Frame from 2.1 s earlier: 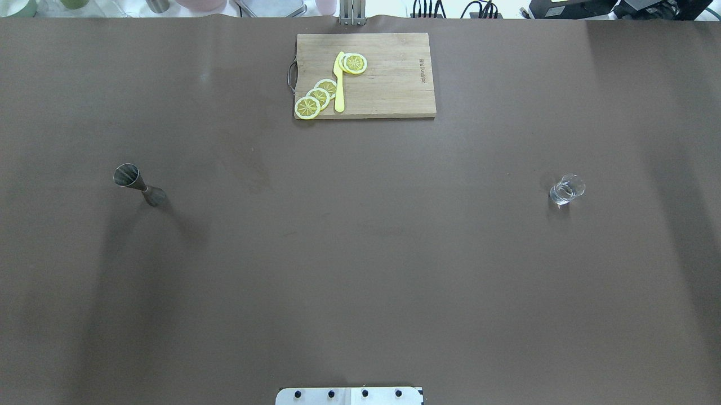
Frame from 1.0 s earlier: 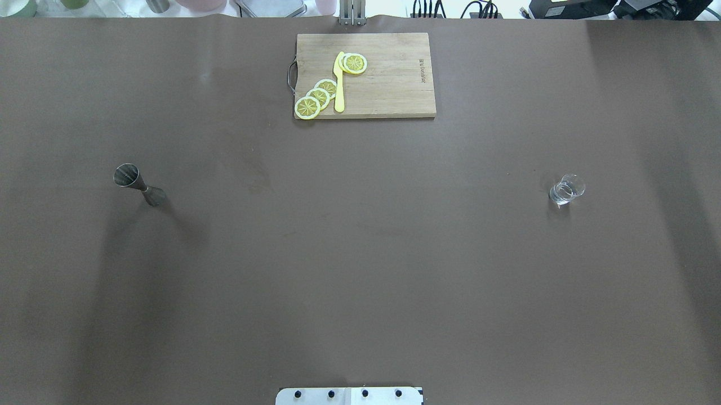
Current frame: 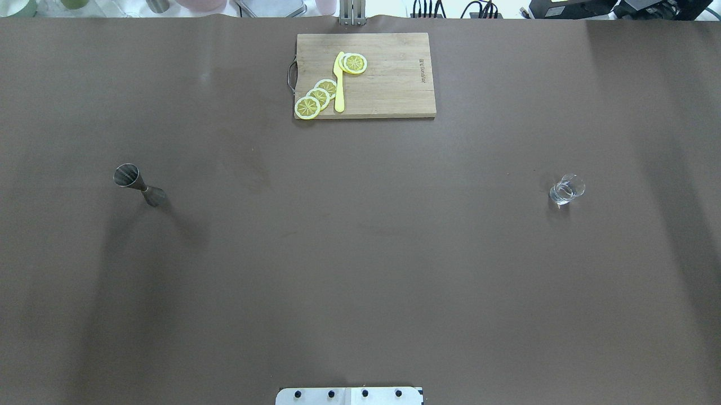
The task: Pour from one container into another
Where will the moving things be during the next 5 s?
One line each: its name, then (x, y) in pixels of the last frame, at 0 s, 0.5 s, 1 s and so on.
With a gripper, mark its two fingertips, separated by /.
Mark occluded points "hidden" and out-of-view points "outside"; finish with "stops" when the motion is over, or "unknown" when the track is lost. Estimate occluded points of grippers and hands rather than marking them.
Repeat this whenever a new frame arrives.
robot's right gripper: outside outside outside outside outside outside (706, 151)/outside (709, 157)/outside (720, 187)/outside outside (712, 203)/(717, 172)

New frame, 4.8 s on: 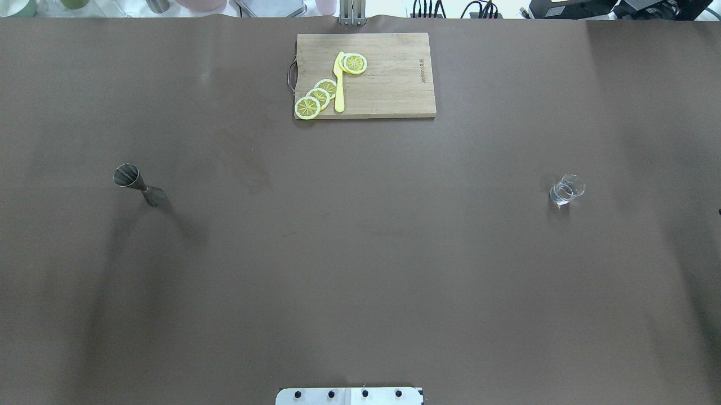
robot's left gripper: outside outside outside/(7, 139) (15, 165)/(68, 156) (70, 191)/(122, 179) (80, 229)/(130, 222) (108, 242)/(158, 241) (121, 238)/(169, 237) (120, 219)/(168, 217) (117, 205)/(165, 202) (122, 206)/(166, 198)
robot's right gripper: (720, 215)/outside (704, 194)/(709, 162) (687, 175)/(689, 140) (686, 179)/(682, 144) (675, 185)/(676, 149) (659, 210)/(665, 170) (646, 218)/(653, 178) (641, 229)/(646, 191) (626, 222)/(630, 184) (608, 209)/(612, 172) (594, 202)/(598, 167)

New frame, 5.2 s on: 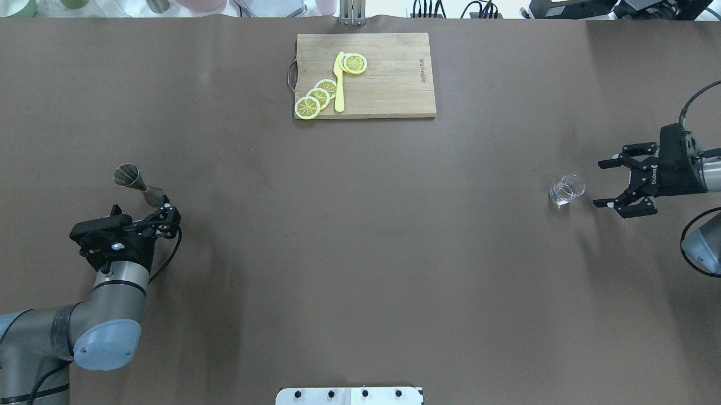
small clear glass cup: (567, 190) (567, 190) (567, 190) (567, 190) (567, 190) (567, 190) (567, 190) (567, 190) (566, 190) (564, 185) (562, 176)
robot's left gripper: (118, 205)/(162, 196) (107, 196)/(151, 186) (116, 194)/(159, 183) (118, 191)/(160, 181) (121, 189)/(163, 179) (119, 184)/(160, 174) (120, 185)/(162, 174) (125, 186)/(165, 177) (129, 184)/(160, 177) (129, 181)/(156, 175) (132, 178)/(155, 173)
robot's right gripper: (590, 205)/(594, 169) (576, 208)/(580, 173) (568, 203)/(573, 169) (564, 203)/(569, 169) (561, 203)/(564, 172) (559, 202)/(562, 175) (558, 201)/(561, 175) (557, 201)/(560, 178) (555, 198)/(557, 180) (553, 195)/(555, 176) (550, 188)/(553, 169)

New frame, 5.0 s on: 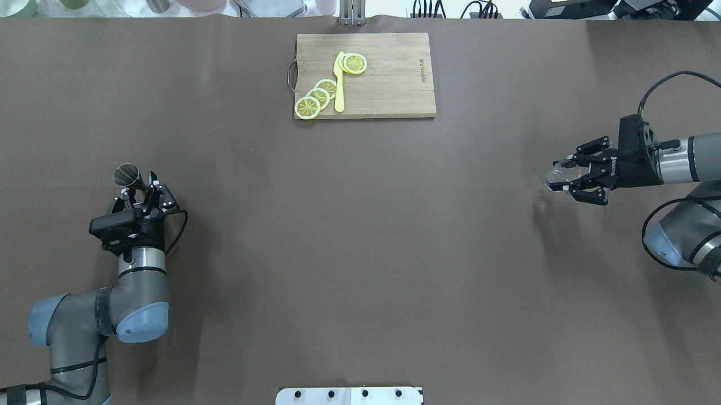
steel jigger: (139, 186) (140, 182) (142, 176) (191, 166) (239, 156) (273, 163) (303, 175) (323, 179) (329, 172) (333, 161) (336, 158)
small clear glass cup: (562, 175) (558, 165) (549, 150) (537, 128) (524, 107) (502, 121) (478, 143) (465, 147) (468, 131) (467, 117) (468, 112)
robot's left gripper: (133, 178)/(155, 173) (141, 175)/(152, 173) (143, 170)/(153, 168) (175, 165)/(185, 164) (235, 156)/(245, 158) (272, 153)/(282, 156) (297, 167)/(307, 171) (326, 180)/(334, 185) (335, 178)/(342, 185) (340, 161)/(347, 168) (340, 162)/(347, 170)
robot's right gripper: (550, 187)/(552, 168) (546, 176)/(550, 157) (535, 160)/(540, 141) (518, 140)/(524, 119) (508, 120)/(516, 97) (481, 129)/(490, 105) (455, 158)/(463, 135) (451, 165)/(455, 141) (455, 148)/(456, 123) (456, 138)/(456, 113) (456, 132)/(457, 106)

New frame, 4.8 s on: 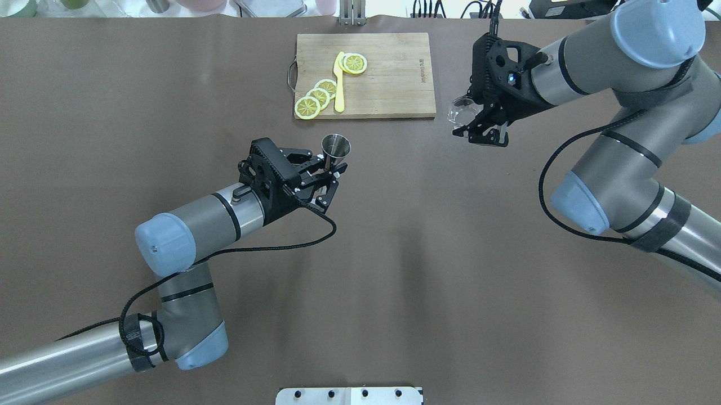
steel jigger: (335, 155) (337, 161) (326, 167) (317, 176) (317, 183) (327, 184) (343, 183) (361, 179) (378, 179) (392, 187) (401, 194)
small clear glass cup: (465, 113) (470, 110) (467, 113) (465, 115) (467, 117) (474, 117) (483, 118) (493, 115) (493, 114) (484, 120) (475, 131)
robot's left gripper: (340, 158)/(346, 165) (342, 165)/(349, 173) (333, 168)/(339, 176) (324, 179)/(329, 187) (324, 186)/(329, 194) (326, 190)/(331, 198) (346, 189)/(351, 197) (369, 181)/(374, 189) (386, 182)/(391, 190) (396, 189)/(401, 197) (411, 201)/(416, 209)
robot's right gripper: (455, 134)/(455, 109) (463, 129)/(463, 103) (463, 131)/(463, 104) (458, 135)/(457, 108) (460, 137)/(459, 110) (467, 135)/(466, 109) (476, 139)/(476, 113) (486, 131)/(486, 106) (486, 133)/(486, 107) (469, 142)/(467, 115) (451, 158)/(448, 132)

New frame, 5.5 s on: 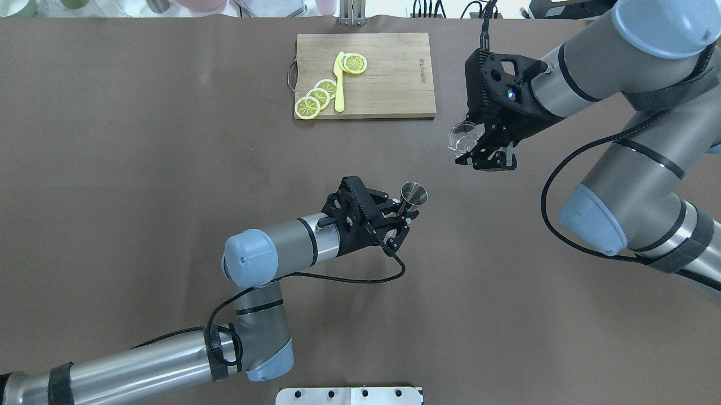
small clear glass cup: (466, 141) (470, 145) (473, 149) (476, 154) (470, 167) (464, 178) (458, 182) (452, 186) stops
robot's right gripper: (460, 164)/(457, 137) (470, 164)/(467, 138) (474, 163)/(471, 137) (474, 173)/(470, 146) (468, 190)/(463, 163) (464, 196)/(458, 170) (459, 203)/(454, 176) (455, 207)/(450, 180) stops

